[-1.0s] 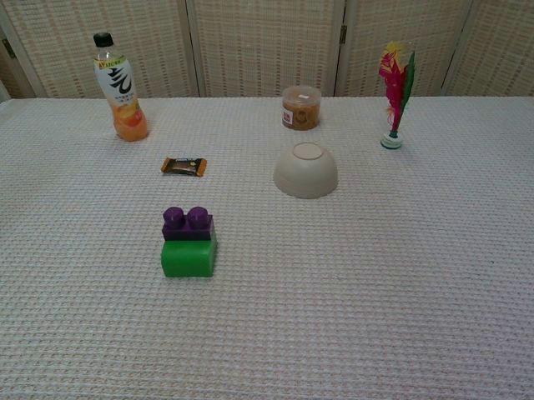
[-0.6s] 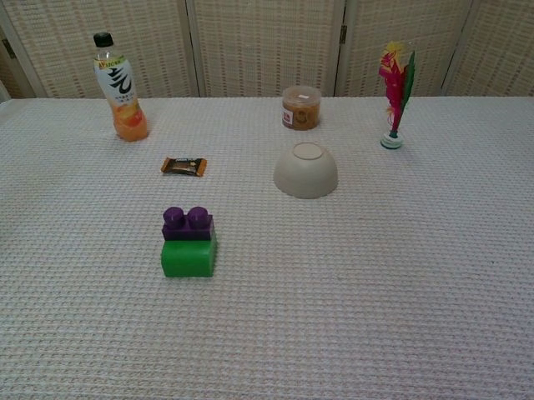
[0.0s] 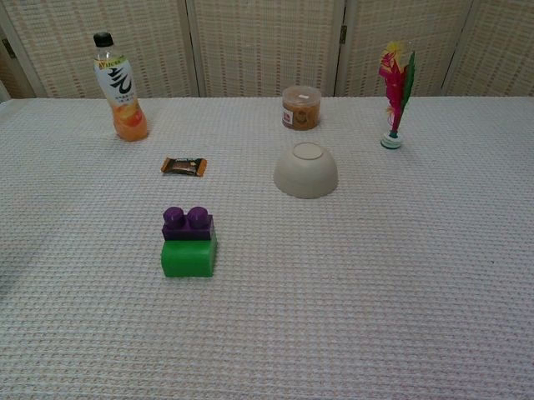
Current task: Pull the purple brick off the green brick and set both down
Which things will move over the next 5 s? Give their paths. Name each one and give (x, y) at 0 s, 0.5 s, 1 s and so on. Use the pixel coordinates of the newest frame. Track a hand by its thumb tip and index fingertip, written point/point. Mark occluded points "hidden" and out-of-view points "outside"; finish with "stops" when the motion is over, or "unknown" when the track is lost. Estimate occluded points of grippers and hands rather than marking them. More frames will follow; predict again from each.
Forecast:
purple brick: (188, 225) (188, 225) (188, 225) (188, 225) (188, 225) (189, 226) (186, 223) (178, 198) (178, 152) (174, 112) (182, 117)
green brick: (189, 252) (189, 252) (189, 252) (189, 252) (190, 252) (190, 252) (189, 248) (183, 224) (189, 182) (189, 146) (196, 151)
left hand: outside (45, 236)/(68, 188) (114, 233)/(129, 192) (146, 244)/(157, 208) (169, 244)/(178, 212) (186, 238)/(189, 211) (182, 236)/(182, 211) (174, 212)/(173, 185) (176, 169)/(171, 139) (174, 131)/(165, 100) (181, 134)/(173, 104)
right hand: outside outside outside outside outside outside outside outside (449, 202)/(413, 130) (356, 202)/(324, 133) (309, 179)/(285, 114)

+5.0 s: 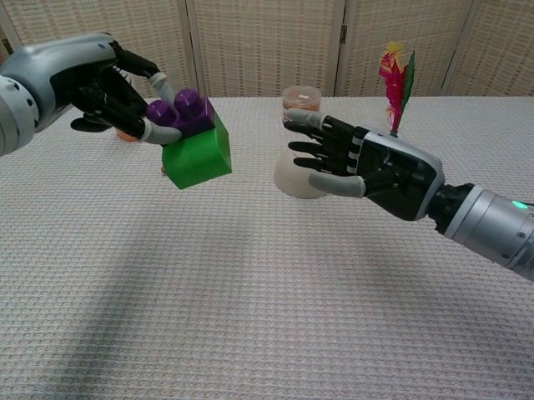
purple brick: (182, 117) (199, 112) (212, 114) (224, 116) (219, 78) (146, 69) (119, 136) (113, 170) (118, 203) (132, 224) (153, 242)
green brick: (196, 151) (214, 148) (226, 152) (229, 156) (239, 177) (272, 168) (352, 196) (410, 202) (422, 200) (409, 206) (366, 209)
left hand: (181, 134)/(173, 104) (199, 132)/(190, 101) (211, 134)/(203, 103) (221, 132)/(213, 100) (219, 96)/(209, 65) (146, 88)/(138, 57) (118, 154)/(112, 123) (112, 186)/(107, 158) (117, 218)/(114, 192) (123, 232)/(121, 199) (116, 219)/(118, 157)
right hand: (309, 179)/(285, 114) (274, 181)/(255, 118) (258, 181)/(249, 129) (247, 182)/(243, 136) (258, 195)/(250, 150) (291, 189)/(279, 138) (374, 215)/(348, 167) (437, 220)/(403, 175) (447, 218)/(414, 174) (445, 222)/(412, 173) (446, 219)/(406, 149)

